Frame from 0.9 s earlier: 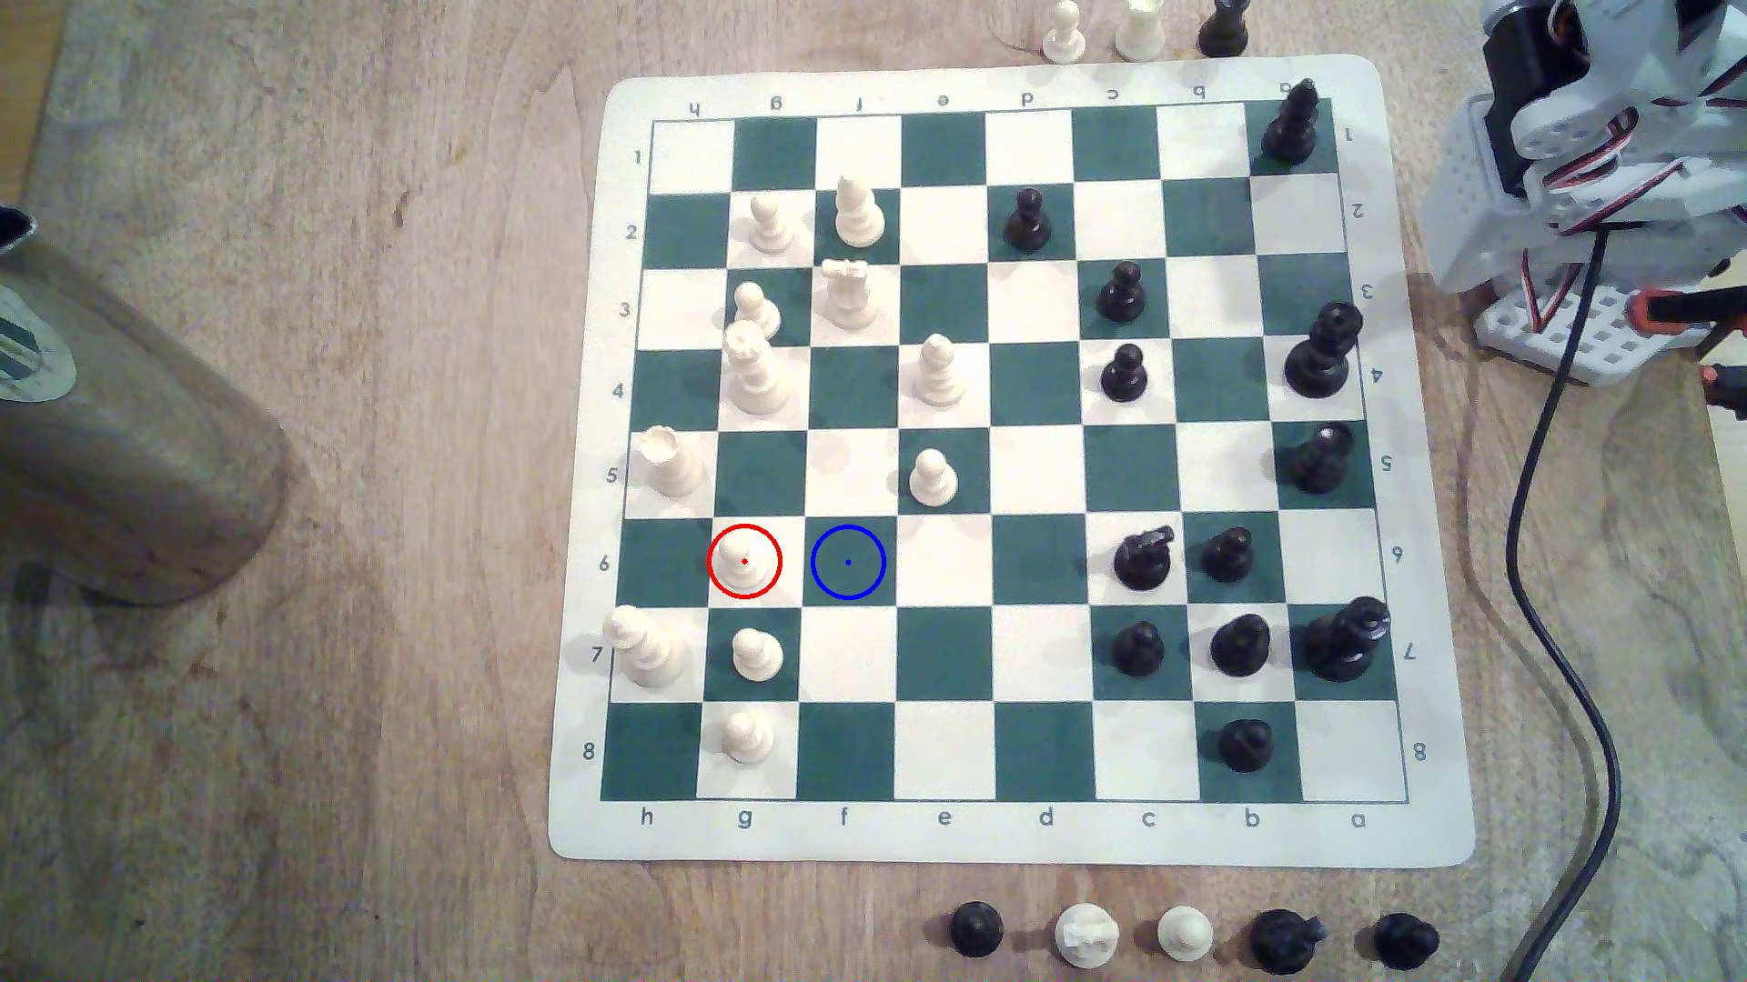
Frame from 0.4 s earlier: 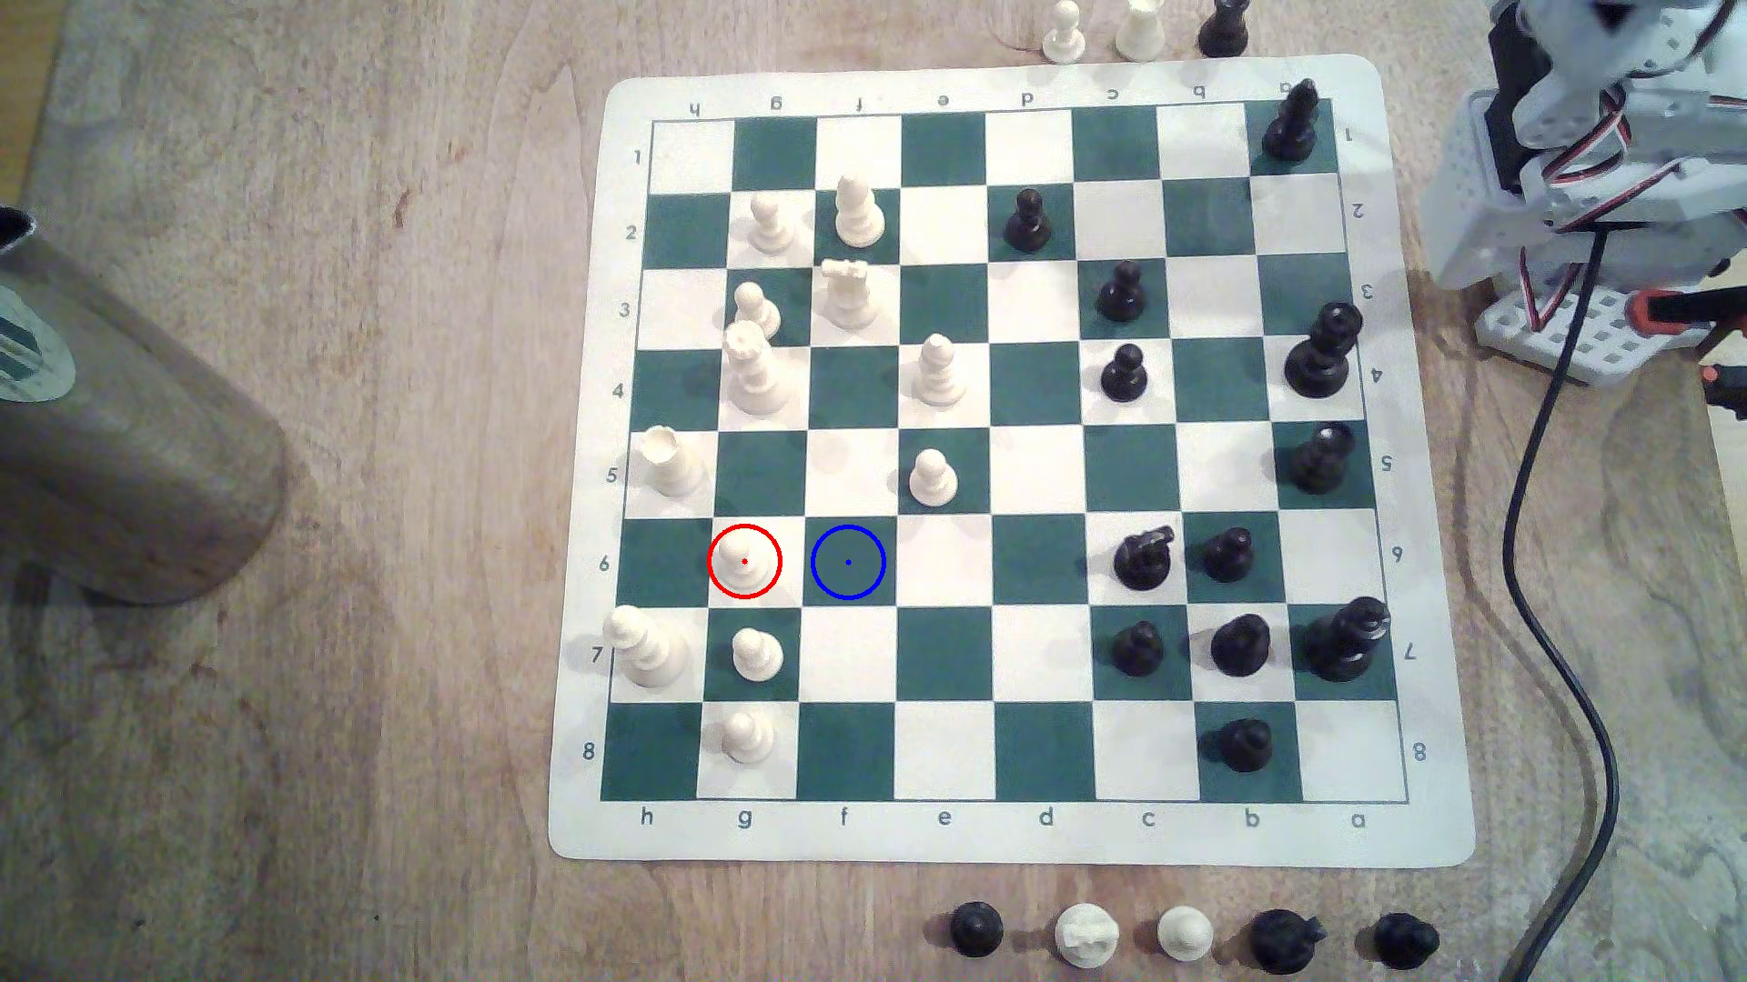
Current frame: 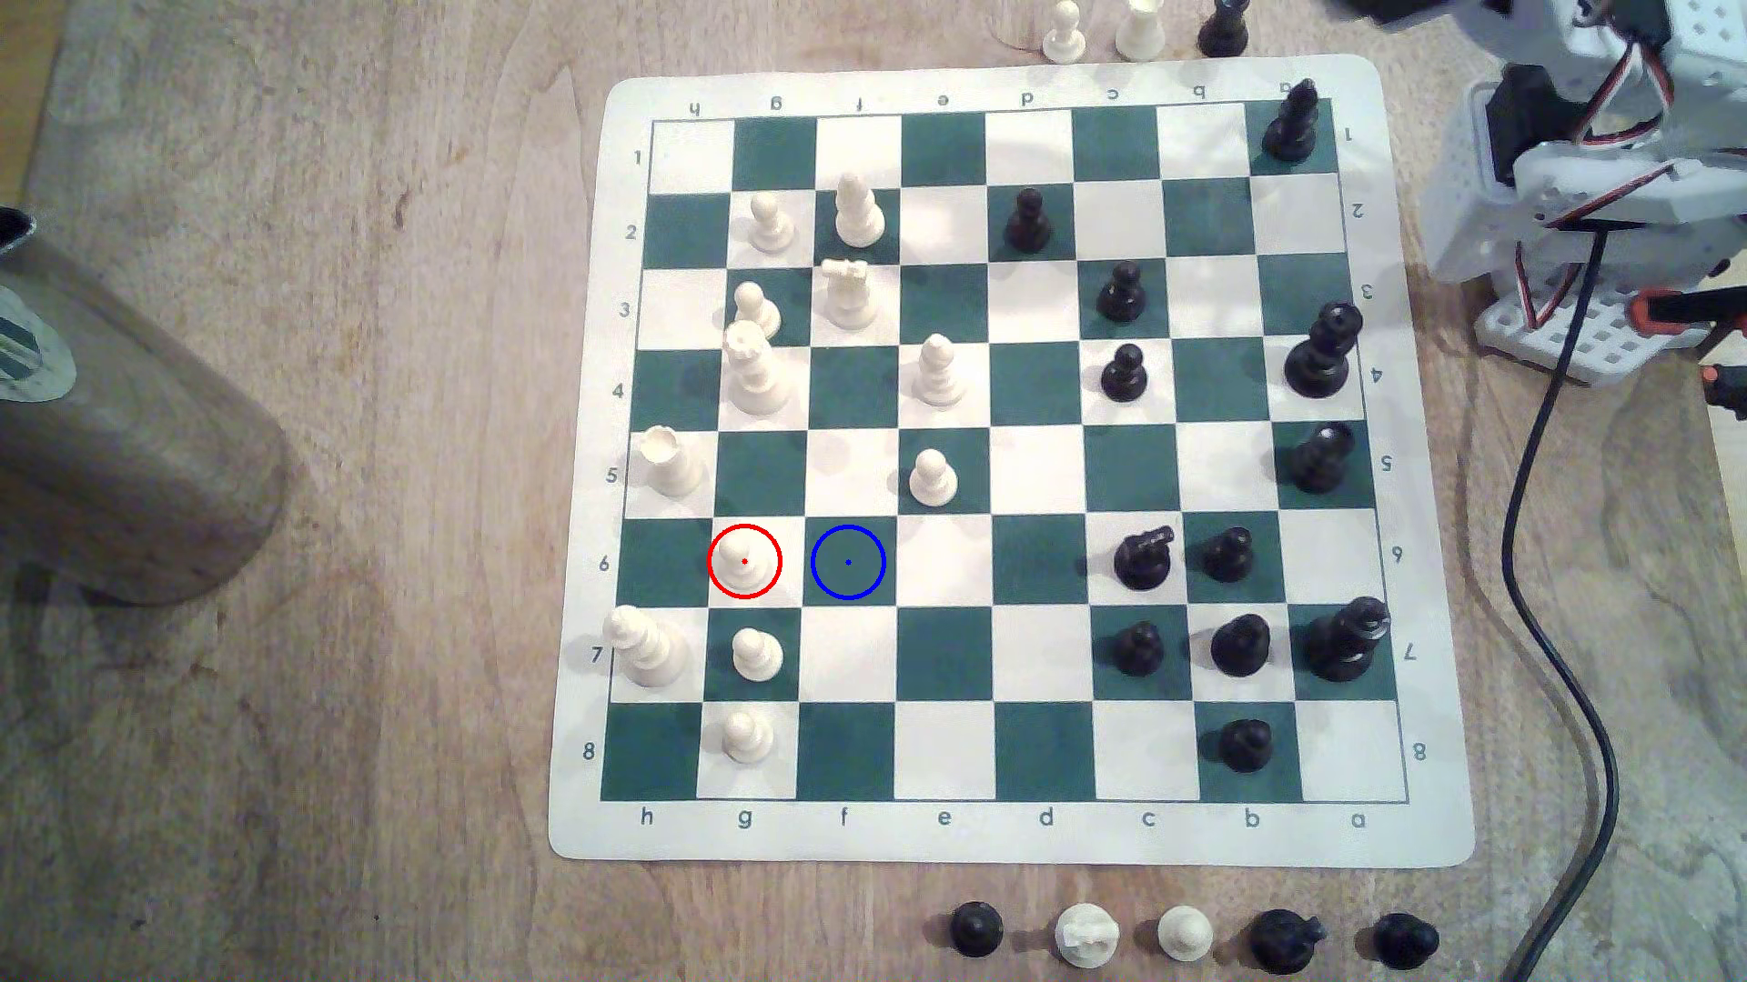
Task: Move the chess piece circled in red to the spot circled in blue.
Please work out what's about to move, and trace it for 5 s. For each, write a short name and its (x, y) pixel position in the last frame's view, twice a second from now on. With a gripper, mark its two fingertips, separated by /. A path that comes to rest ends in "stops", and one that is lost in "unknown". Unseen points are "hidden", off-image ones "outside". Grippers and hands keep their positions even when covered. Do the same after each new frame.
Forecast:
gripper: outside (981, 98)/(989, 135) (835, 286)/(842, 336) (747, 423)/(752, 472) (734, 505)/(744, 558) (718, 522)/(732, 574) (722, 531)/(736, 582) (704, 532)/(718, 579) (715, 536)/(727, 578) (709, 541)/(714, 558) (714, 542)/(725, 579)

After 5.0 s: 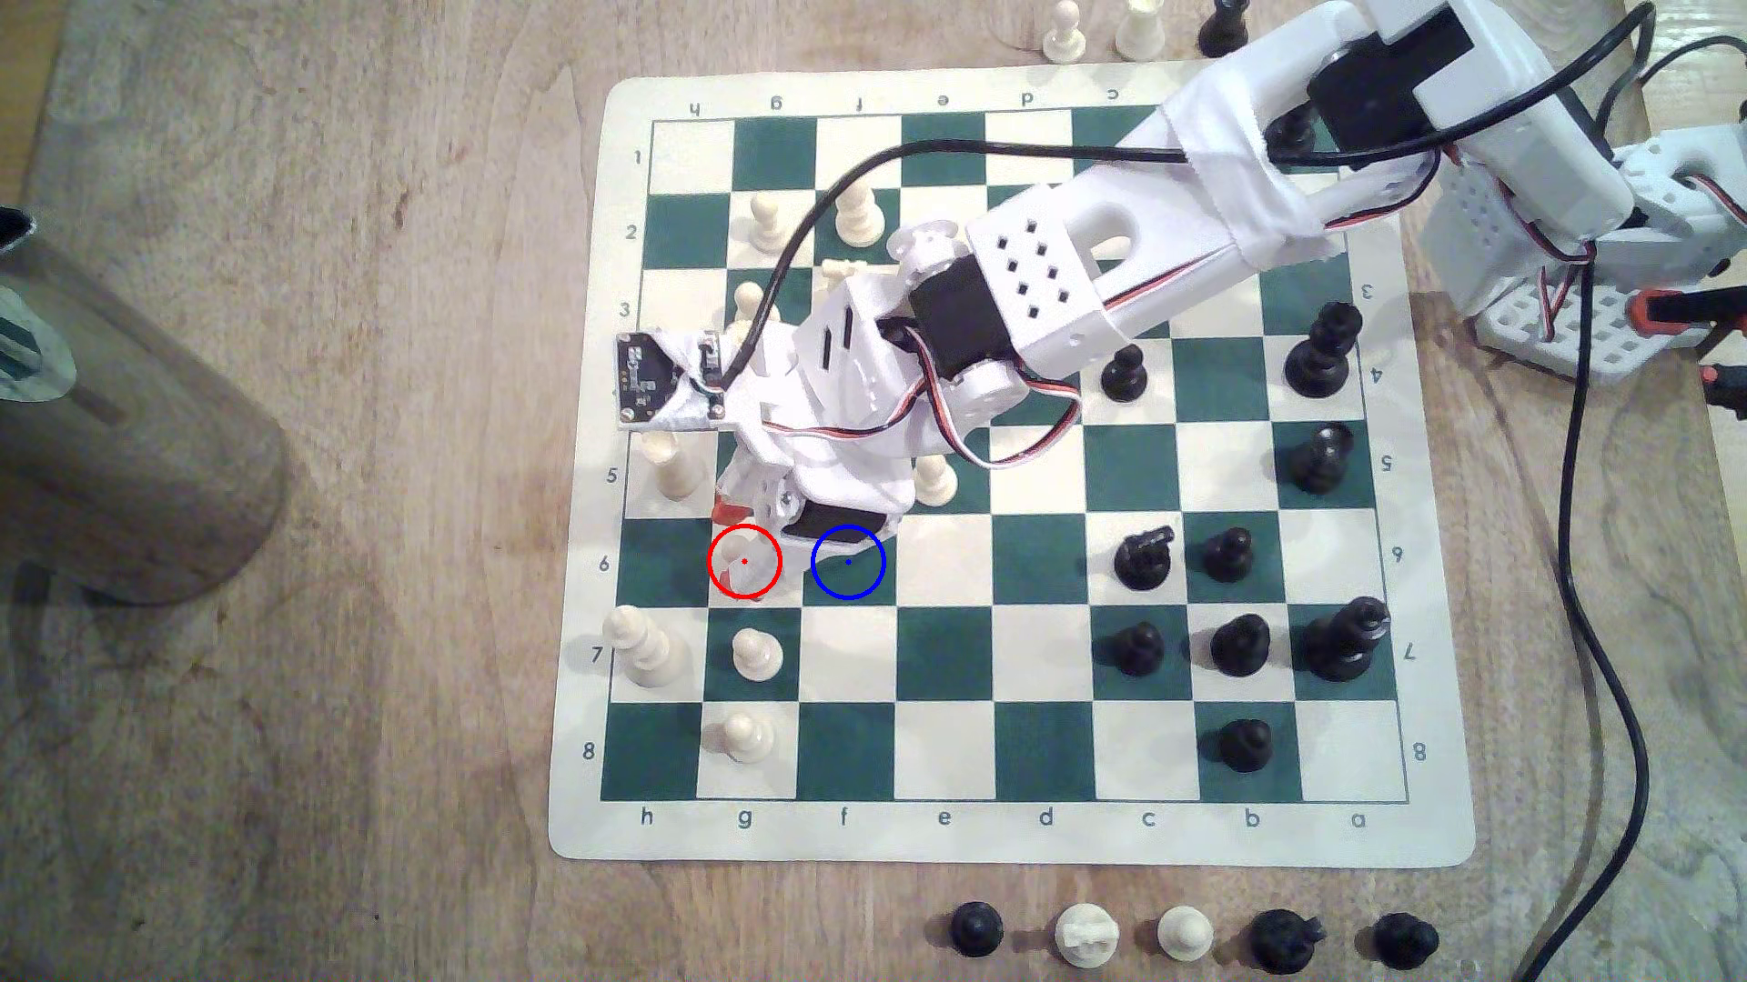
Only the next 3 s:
white pawn: (742, 562) (745, 559) (764, 524) (813, 543) (841, 555) stops
gripper: (714, 542)/(725, 579) (720, 540)/(725, 554) (743, 515)/(747, 530) (801, 539)/(806, 554) (812, 552)/(817, 567) (821, 555)/(826, 570) (839, 549)/(857, 594)

